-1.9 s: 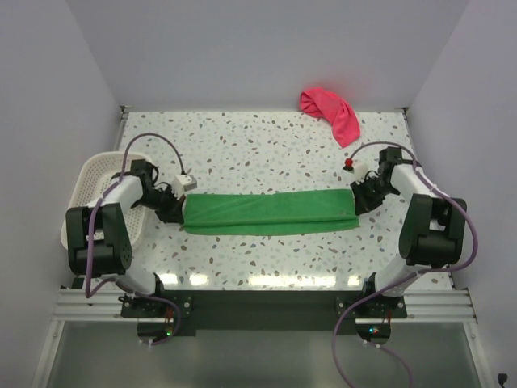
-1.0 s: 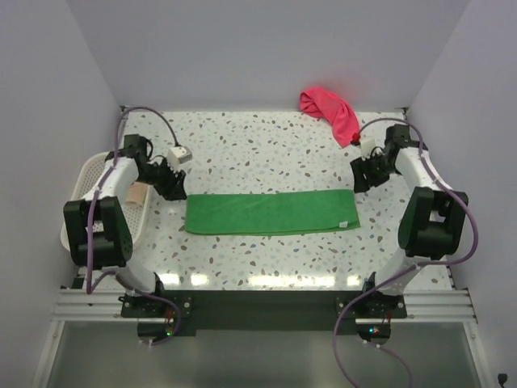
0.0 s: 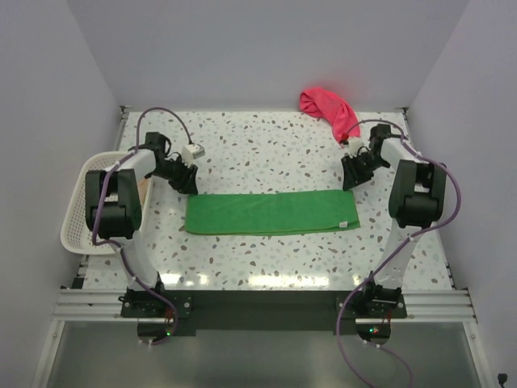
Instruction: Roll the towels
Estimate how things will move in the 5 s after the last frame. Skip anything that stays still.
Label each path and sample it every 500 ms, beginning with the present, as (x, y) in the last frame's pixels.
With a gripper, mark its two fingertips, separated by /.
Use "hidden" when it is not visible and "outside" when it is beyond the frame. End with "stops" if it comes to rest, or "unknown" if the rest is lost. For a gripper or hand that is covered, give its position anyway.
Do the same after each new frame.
green towel: (271, 213) (271, 213) (272, 209) (273, 197) (273, 194) (273, 194) (273, 194) (288, 195) (281, 194) (274, 194) (273, 194)
robot's left gripper: (194, 188)/(198, 192) (196, 193)/(196, 193) (193, 189)/(193, 189) (194, 175)/(194, 175) (191, 164)/(200, 170) (186, 159)/(197, 166) (187, 167)/(198, 174) (187, 167)/(199, 174) (185, 165)/(203, 176) (186, 169)/(204, 178) (185, 171)/(204, 178)
robot's right gripper: (344, 189)/(348, 187) (346, 191)/(346, 191) (352, 188)/(352, 188) (353, 179)/(353, 179) (355, 181)/(367, 177) (354, 206)/(366, 205) (351, 207)/(357, 207) (369, 203)/(369, 203) (351, 186)/(351, 186) (316, 196)/(316, 196) (309, 196)/(310, 196)

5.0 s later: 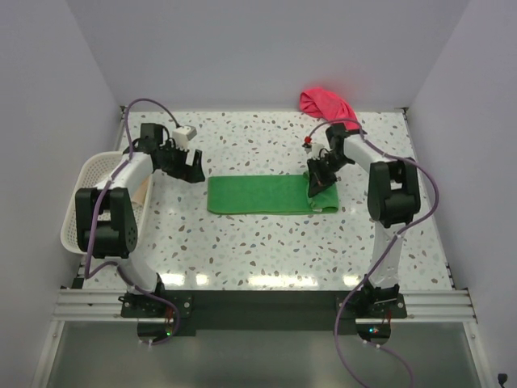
green towel: (273, 194) (273, 194) (274, 191) (268, 186) (263, 191) (262, 190) (257, 183) (255, 182) stops
robot's left gripper: (185, 171)/(204, 178) (219, 193)/(220, 194) (226, 197)/(226, 197) (221, 158)/(225, 160) (220, 158)/(225, 162) (233, 170)/(234, 171) (234, 154)/(250, 166) (215, 130)/(229, 148) (240, 216)/(241, 228) (254, 222)/(253, 234) (255, 232)/(254, 234)
robot's right gripper: (309, 196)/(310, 196) (310, 176)/(316, 175) (317, 178)/(322, 176) (302, 205)/(308, 203) (302, 206)/(307, 205) (299, 218)/(302, 218) (282, 229)/(287, 228) (281, 198)/(286, 195) (259, 221)/(262, 220) stops

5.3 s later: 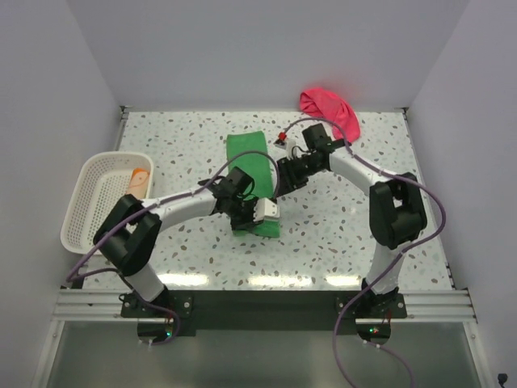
robot's left gripper: (253, 227)/(253, 230) (252, 209)/(252, 214) (251, 209)/(251, 213) (245, 207)/(246, 215) (226, 198)/(230, 217) (249, 207)/(246, 226) (249, 209)/(249, 214) (254, 217)/(254, 221) (255, 220)/(255, 222) (254, 221)/(254, 222) (245, 218)/(244, 222)
robot's right gripper: (275, 196)/(279, 194) (280, 204)/(289, 200) (265, 212)/(273, 206) (267, 215)/(267, 214) (264, 215)/(265, 214) (264, 215)/(265, 215) (265, 215)/(266, 215) (290, 209)/(299, 200) (269, 225)/(272, 209) (261, 227)/(261, 218) (254, 224)/(254, 223)

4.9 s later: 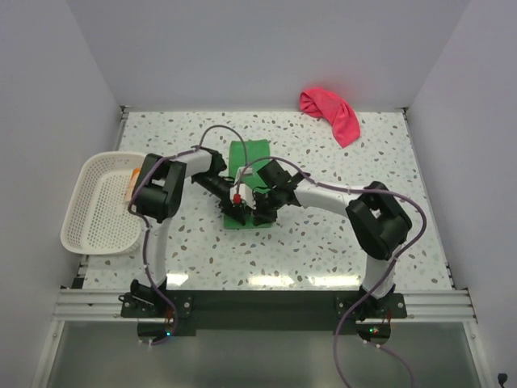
green towel: (248, 184) (246, 189) (245, 192) stops
robot's left gripper: (246, 219)/(246, 223) (211, 189)/(214, 197) (216, 219)/(216, 236) (230, 227)/(227, 243) (232, 223)/(229, 237) (235, 228)/(234, 233) (236, 228)/(236, 232) (238, 226)/(238, 228) (238, 226)/(238, 228) (232, 221)/(232, 225) (197, 173)/(203, 190)
robot's right gripper: (255, 223)/(255, 223) (246, 230)/(246, 230) (245, 234)/(245, 234) (245, 235)/(245, 234) (245, 235)/(245, 235) (248, 232)/(249, 231) (282, 197)/(287, 190) (255, 234)/(258, 217) (244, 235)/(244, 221) (243, 225)/(243, 225) (244, 226)/(244, 225)

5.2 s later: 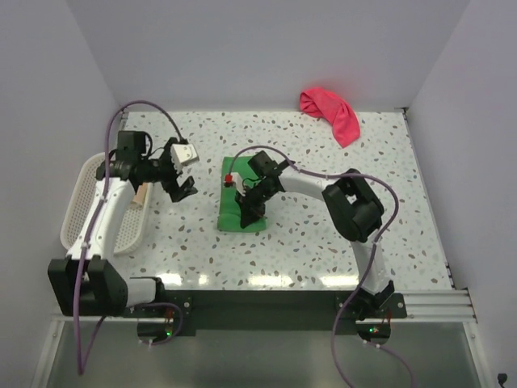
green towel: (243, 195) (239, 203) (238, 203) (238, 203) (239, 202) (237, 200) (235, 200) (235, 202) (235, 203) (234, 206) (237, 212)
robot's left gripper: (188, 165)/(198, 190) (215, 217)/(215, 236) (233, 227)/(229, 244) (232, 229)/(231, 235) (230, 229)/(229, 234) (230, 224)/(230, 228) (229, 226)/(229, 228) (228, 227)/(227, 230) (209, 194)/(209, 207) (195, 196)/(200, 220) (221, 216)/(220, 239)
robot's right gripper: (242, 226)/(242, 226) (238, 234)/(239, 233) (239, 233)/(239, 233) (239, 233)/(240, 233) (261, 202)/(268, 199) (274, 205)/(285, 191) (248, 231)/(249, 214) (240, 227)/(239, 224) (242, 225)/(242, 224) (238, 227)/(238, 226) (239, 235)/(239, 235)

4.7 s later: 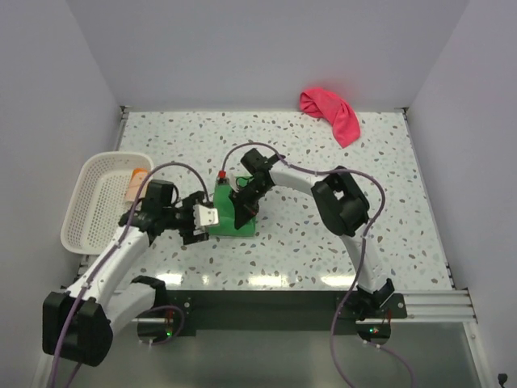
green towel: (233, 208) (238, 214) (242, 217) (246, 213) (250, 207) (250, 205) (250, 204) (250, 204) (250, 204) (250, 205) hidden
robot's left gripper: (206, 208)/(209, 234) (226, 219)/(223, 241) (229, 231)/(226, 240) (236, 230)/(234, 235) (241, 224)/(239, 228) (241, 224)/(239, 228) (241, 222)/(240, 225) stops
robot's right gripper: (237, 228)/(237, 228) (240, 235)/(240, 235) (243, 237)/(243, 237) (248, 221)/(253, 221) (250, 211)/(256, 211) (269, 181)/(280, 177) (307, 164)/(313, 159) (266, 215)/(269, 197) (252, 232)/(252, 213) (252, 229)/(251, 211) (251, 217)/(251, 216)

